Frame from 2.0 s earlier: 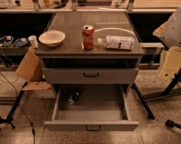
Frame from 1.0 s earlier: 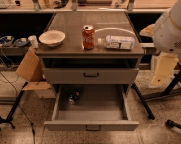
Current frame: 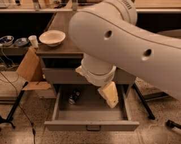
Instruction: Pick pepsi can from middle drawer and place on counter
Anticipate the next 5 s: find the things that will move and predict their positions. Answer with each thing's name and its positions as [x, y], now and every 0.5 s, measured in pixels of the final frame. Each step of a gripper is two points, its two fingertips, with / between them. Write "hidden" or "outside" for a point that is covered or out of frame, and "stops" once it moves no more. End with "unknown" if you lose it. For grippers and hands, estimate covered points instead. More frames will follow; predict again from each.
robot gripper: [76, 70]/[113, 107] [72, 71]/[110, 104] [55, 72]/[96, 95] [44, 77]/[84, 92] [42, 79]/[80, 92] [42, 81]/[78, 93] [41, 85]/[74, 96] [42, 90]/[72, 99] [44, 92]/[71, 101] [45, 92]/[72, 101] [50, 92]/[75, 100]

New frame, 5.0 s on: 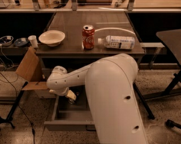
dark blue pepsi can: [74, 96] [74, 96] [74, 96] [74, 96] [74, 96] [74, 96] [74, 96] [75, 96] [75, 97] [76, 98] [79, 101]
robot gripper: [50, 92]/[75, 100] [53, 92]/[77, 101] [56, 93]/[79, 102] [59, 93]/[81, 102] [62, 94]/[83, 103] [65, 94]/[83, 103] [67, 95]/[82, 102] [69, 95]/[81, 101] [70, 96]/[80, 102] [70, 98]/[80, 104] [73, 101]/[84, 106]

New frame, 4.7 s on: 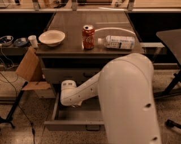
dark blue pepsi can: [76, 99] [81, 101] [87, 102] [94, 98] [100, 89] [107, 76] [113, 64] [115, 57] [116, 57] [111, 47] [105, 36]
robot gripper: [70, 99]/[81, 105] [74, 102]/[85, 107] [81, 103]/[93, 108] [87, 100]/[100, 105] [92, 90]/[107, 96] [98, 77]/[114, 84] [103, 64]/[120, 72] [104, 57]/[122, 66] [104, 57]/[122, 66] [100, 47]/[117, 56] [95, 36]/[111, 44]

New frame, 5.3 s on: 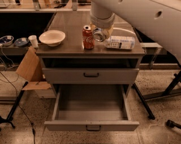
dark blue pepsi can: [102, 30] [100, 25] [98, 22] [103, 22] [106, 21] [106, 21] [105, 21] [102, 19] [99, 19] [97, 21] [96, 24]
robot gripper: [92, 30]/[108, 38] [90, 23]/[105, 33] [88, 20]/[102, 30] [94, 19]/[107, 28] [97, 18]/[109, 28] [97, 18]/[108, 28] [96, 17]/[106, 28] [94, 14]/[103, 26] [91, 14]/[101, 27] [90, 15]/[99, 28] [89, 16]/[99, 29]

